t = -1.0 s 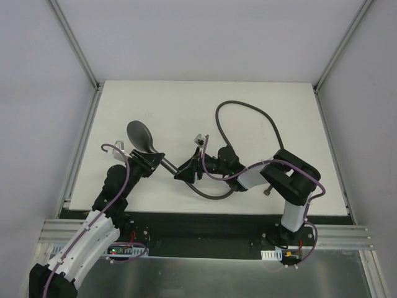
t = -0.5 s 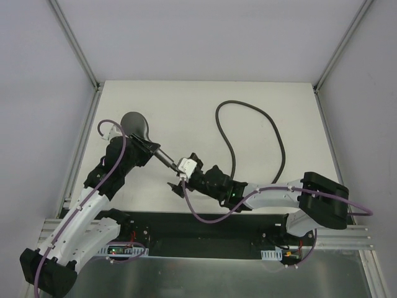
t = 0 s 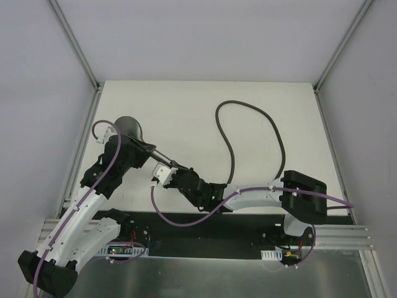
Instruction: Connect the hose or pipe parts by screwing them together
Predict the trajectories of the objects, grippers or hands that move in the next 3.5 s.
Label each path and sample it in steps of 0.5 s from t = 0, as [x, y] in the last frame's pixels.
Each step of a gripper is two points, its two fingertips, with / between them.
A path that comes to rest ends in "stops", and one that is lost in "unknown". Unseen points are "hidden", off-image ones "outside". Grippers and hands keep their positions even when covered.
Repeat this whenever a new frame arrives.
grey shower head: [143, 141] [143, 145] [164, 142] [171, 139] stops
robot's left gripper: [151, 151]/[154, 146] [154, 152]/[156, 150] [160, 149]/[160, 149] [156, 149]/[157, 149] [141, 145]/[161, 142] [135, 150]/[154, 154] stops
robot's right gripper: [170, 164]/[171, 163] [171, 168]/[173, 165] [176, 169]/[181, 163] [185, 162]/[195, 154] [234, 151]/[255, 146] [247, 159]/[268, 153] [244, 161]/[265, 154] [243, 162]/[263, 154]

